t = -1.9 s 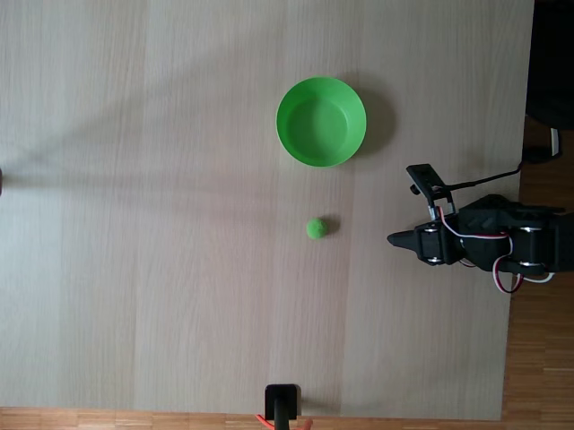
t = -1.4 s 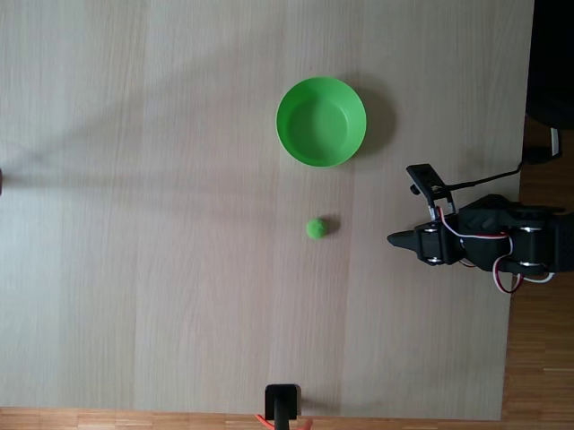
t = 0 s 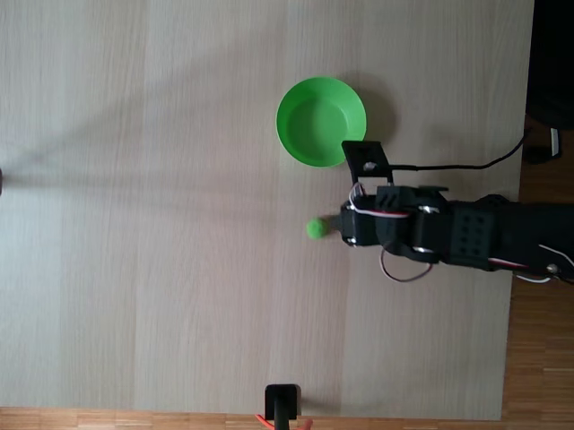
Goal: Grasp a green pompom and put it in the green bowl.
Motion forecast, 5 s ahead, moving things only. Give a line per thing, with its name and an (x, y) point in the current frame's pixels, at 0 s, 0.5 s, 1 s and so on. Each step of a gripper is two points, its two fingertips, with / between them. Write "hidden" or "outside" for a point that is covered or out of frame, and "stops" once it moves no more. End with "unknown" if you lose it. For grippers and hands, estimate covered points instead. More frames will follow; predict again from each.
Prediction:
green pompom: (316, 228) (316, 228) (316, 228) hidden hidden hidden hidden (338, 156) (327, 143) (309, 121) (304, 109)
gripper: (344, 217)/(332, 217) (343, 215)/(307, 215) (338, 225)/(302, 228) (332, 224)/(297, 227) (329, 223)/(303, 226) (329, 223)/(312, 225) (327, 212)/(323, 212) (324, 177)/(321, 176) (340, 131)/(338, 130) (340, 130)/(309, 116) (346, 181)/(315, 178)

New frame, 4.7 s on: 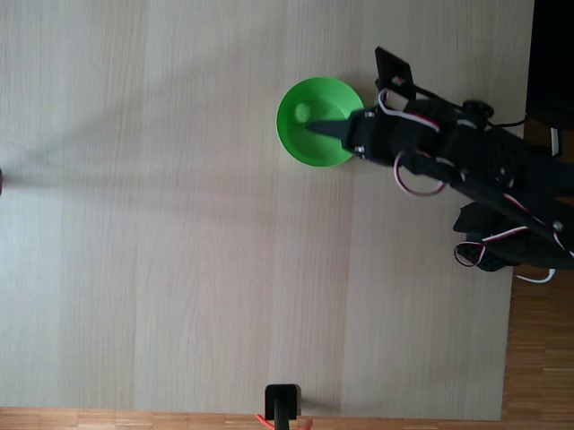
gripper: (340, 136)/(307, 122) (356, 209)/(340, 210) (377, 227)/(377, 227) (376, 226)/(376, 226) (382, 226)/(382, 226) stops

